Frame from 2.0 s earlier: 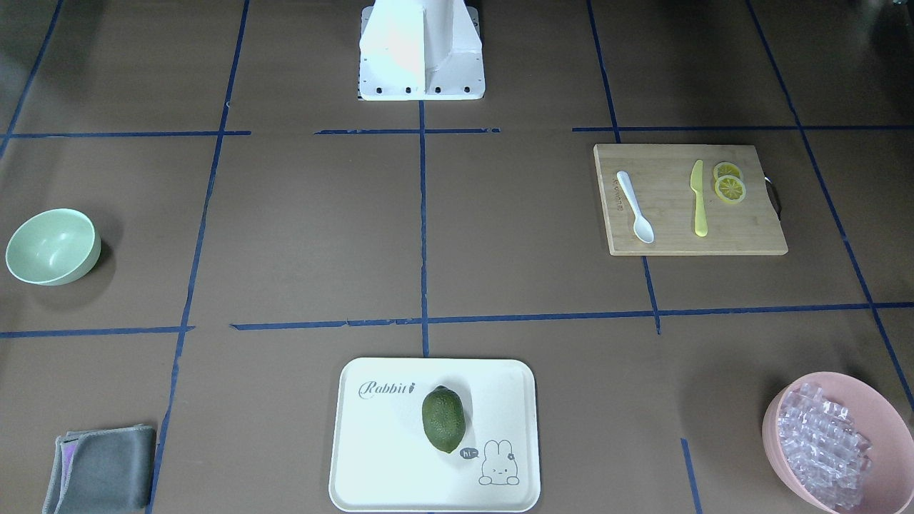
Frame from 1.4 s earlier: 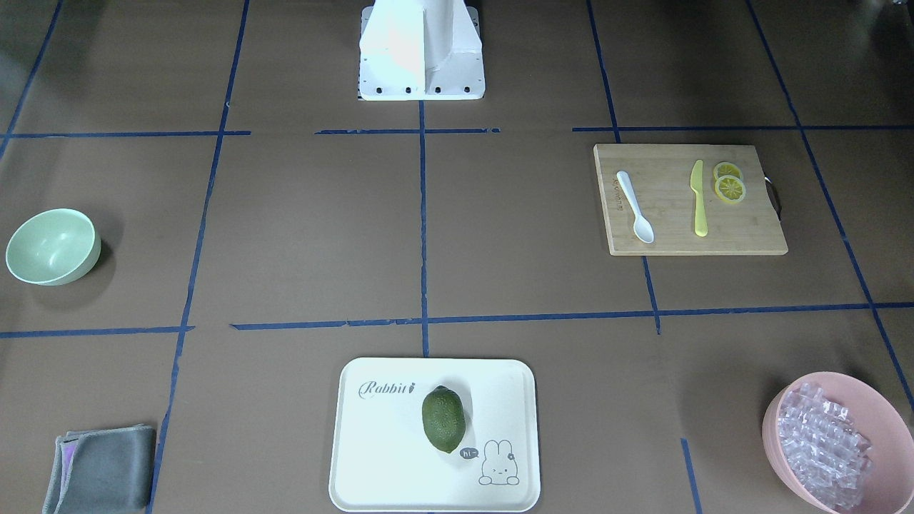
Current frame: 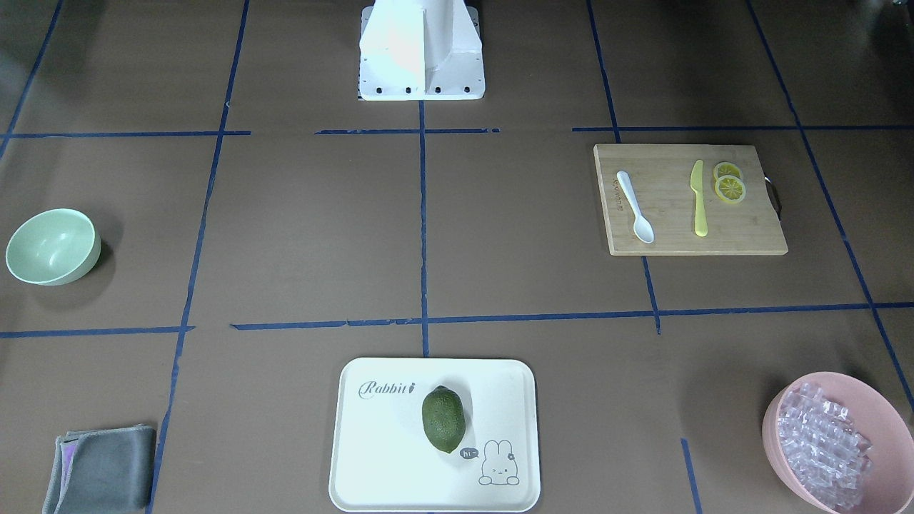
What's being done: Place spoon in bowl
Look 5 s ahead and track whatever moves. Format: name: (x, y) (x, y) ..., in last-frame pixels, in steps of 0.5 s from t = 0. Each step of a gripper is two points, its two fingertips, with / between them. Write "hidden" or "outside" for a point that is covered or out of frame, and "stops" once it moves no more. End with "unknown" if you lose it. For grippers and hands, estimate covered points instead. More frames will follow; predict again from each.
mint green bowl: (53, 247) (53, 247) (53, 247) (53, 247) (53, 247) (53, 247) (53, 247) (59, 245) (81, 237) (108, 229) (274, 209)
robot's right gripper: outside outside outside outside outside (20, 248)/outside (51, 253)/(4, 256) (45, 254)/(23, 255) (38, 240)/(36, 240) (88, 238)/(87, 238) (232, 218)/(229, 218)

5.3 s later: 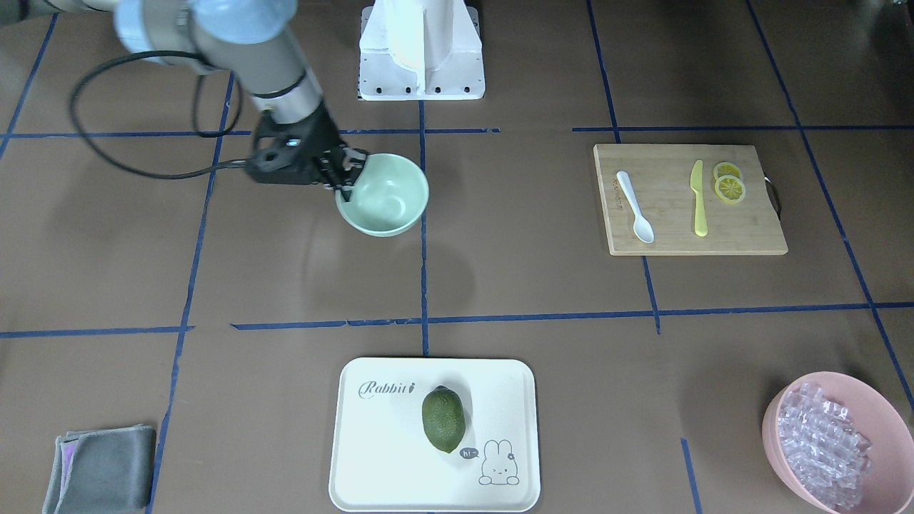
mint green bowl: (381, 196) (435, 205) (437, 209) (433, 212) (428, 216) stops
robot's left gripper: outside outside outside outside outside outside outside (901, 177)/(847, 172) (760, 165)/(710, 166) (688, 183)/(643, 188) (670, 196)/(628, 202)
robot's right gripper: (344, 198)/(341, 198) (408, 204)/(406, 204) (408, 212)/(406, 212) (403, 214)/(401, 213) (398, 215)/(396, 214) (409, 212)/(388, 210) (405, 205)/(355, 199) (332, 217)/(274, 215) (191, 238)/(125, 244) (52, 229)/outside (5, 219)/outside

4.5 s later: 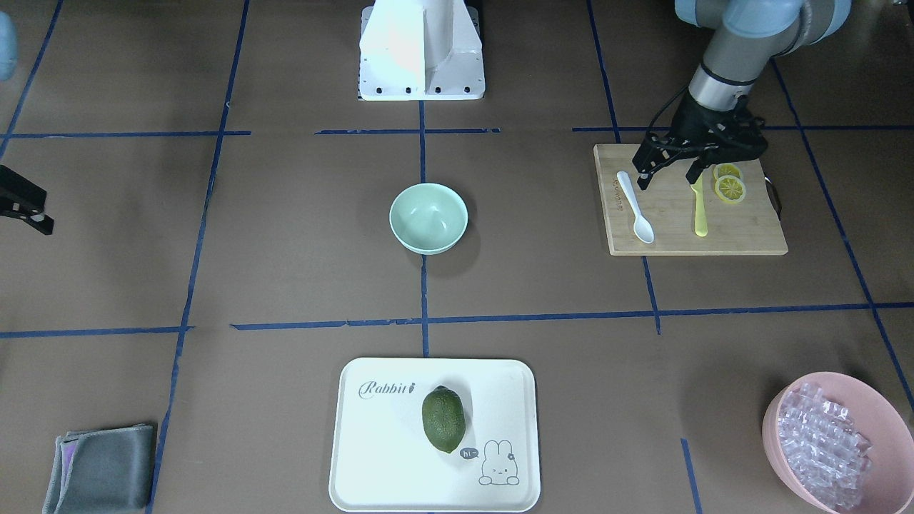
white plastic spoon: (636, 210) (636, 210) (636, 210) (636, 210) (635, 210) (635, 205) (626, 201) (553, 197) (480, 193) (440, 197) (430, 204)
robot's left gripper: (689, 182)/(644, 187) (670, 196)/(628, 202) (666, 197)/(626, 203) (656, 203)/(618, 208) (650, 205)/(617, 210) (638, 209)/(629, 210) (633, 197)/(626, 197) (584, 160)/(575, 161) (483, 170)/(474, 171) (437, 195)/(429, 196) (433, 194)/(423, 195)
robot's right gripper: (55, 229)/outside (5, 219)/outside (0, 218)/outside outside outside outside outside outside outside stops

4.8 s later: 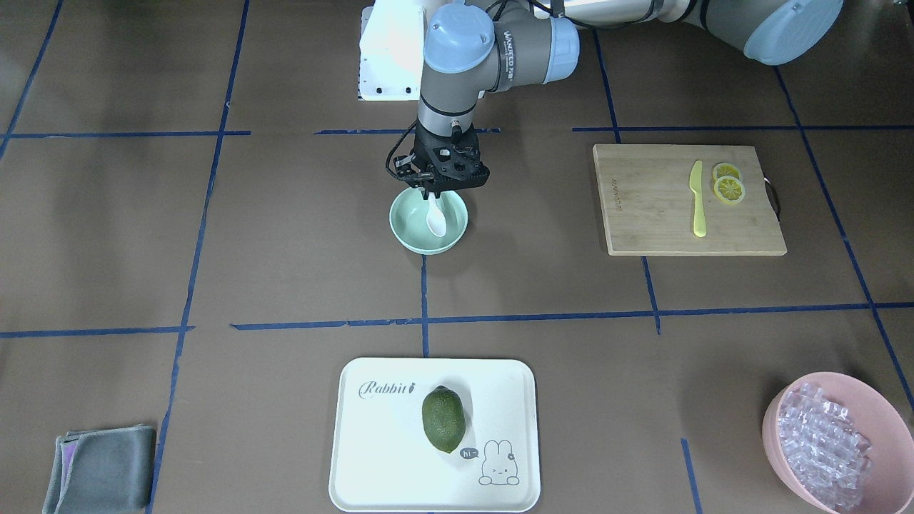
robot's left gripper: (434, 196)/(425, 197) (442, 189)/(413, 193) (484, 169)/(433, 174) (612, 163)/(556, 161) (763, 176)/(702, 172) (907, 174)/(842, 166) outside outside outside outside outside

